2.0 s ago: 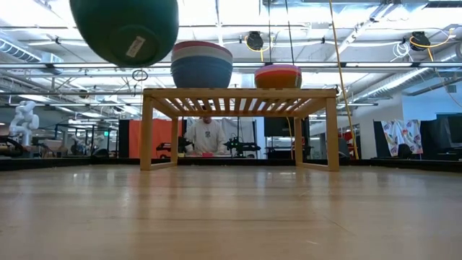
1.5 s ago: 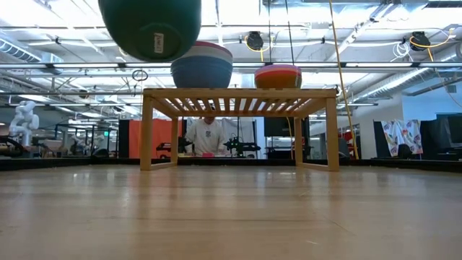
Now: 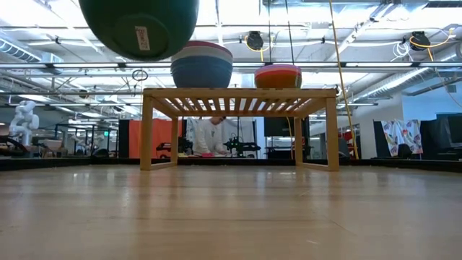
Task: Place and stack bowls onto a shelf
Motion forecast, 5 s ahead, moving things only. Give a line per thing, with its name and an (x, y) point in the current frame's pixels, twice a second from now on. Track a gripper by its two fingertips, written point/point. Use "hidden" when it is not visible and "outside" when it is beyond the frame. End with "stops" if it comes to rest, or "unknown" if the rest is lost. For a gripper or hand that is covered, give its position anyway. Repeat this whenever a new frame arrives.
dark green bowl: (139, 14) (141, 13) (139, 14) (141, 19) (141, 22) (140, 25) (153, 23) (186, 12) (220, 7) (248, 8) (233, 23)
robot's right gripper: outside outside outside/(194, 1) (192, 3)/(189, 5) (182, 11)/(180, 12) (186, 13)/(186, 14) (188, 17)/(188, 17) outside outside outside outside

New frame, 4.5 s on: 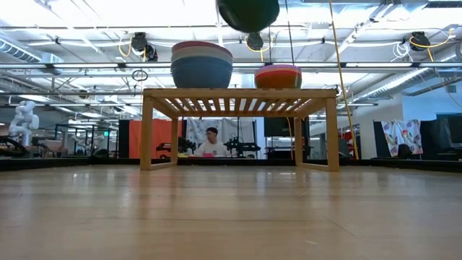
dark green bowl: (248, 8) (233, 23) (219, 39) (207, 51) stops
robot's right gripper: outside outside (219, 33)/(219, 33) (219, 50)/(219, 50) (215, 46)/(215, 46) (213, 33)/(211, 33) outside outside outside outside outside

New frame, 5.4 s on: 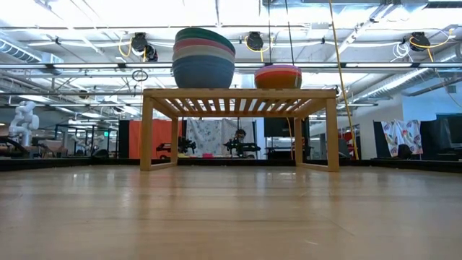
robot's left gripper: outside outside outside outside outside outside outside (87, 12)/(83, 9) (97, 50)/(94, 48) (105, 72)/(102, 70) (106, 76)/(103, 75)
robot's right gripper: outside outside outside outside outside (410, 0)/(410, 4) (378, 16)/(378, 19) (359, 46)/(359, 49) (350, 72)/(350, 75) (347, 83)/(346, 86) (346, 89)/(346, 91)

